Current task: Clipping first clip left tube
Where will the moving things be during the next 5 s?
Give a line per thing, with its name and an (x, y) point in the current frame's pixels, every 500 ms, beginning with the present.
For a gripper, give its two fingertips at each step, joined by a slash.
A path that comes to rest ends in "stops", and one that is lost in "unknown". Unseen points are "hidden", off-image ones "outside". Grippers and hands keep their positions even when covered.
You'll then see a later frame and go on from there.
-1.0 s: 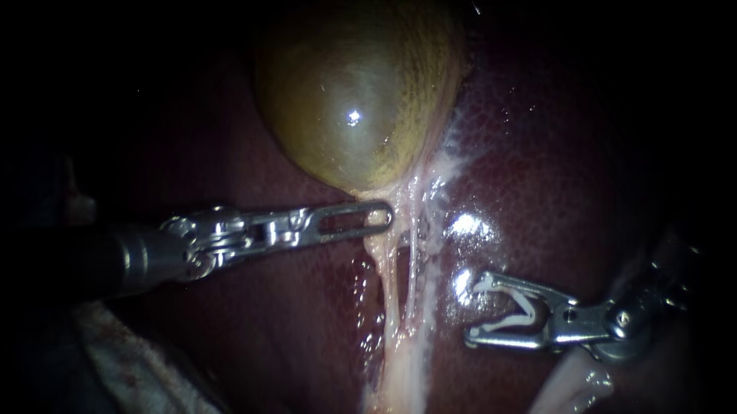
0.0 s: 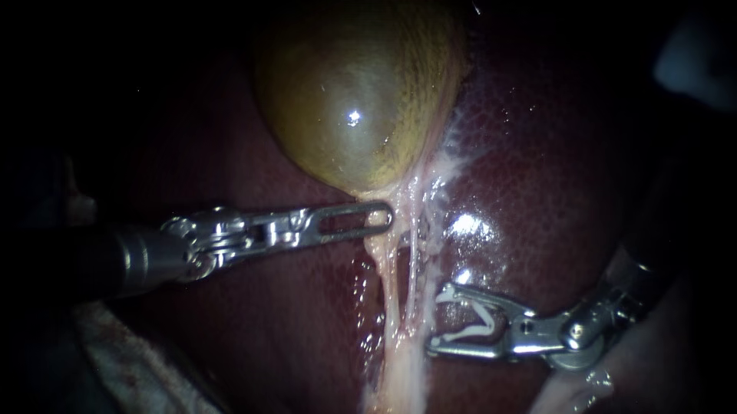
white surgical clip: (465, 316) (456, 317) (447, 318) (434, 318) (417, 318) (405, 319) (401, 322) (397, 326) stops
right gripper: (441, 287)/(427, 346) (432, 289)/(419, 346) (423, 290)/(410, 345) (412, 291)/(399, 345) (397, 293)/(383, 344) (386, 295)/(372, 344) (379, 300)/(368, 342) (375, 310)/(368, 337) (370, 321)/(367, 330) stops

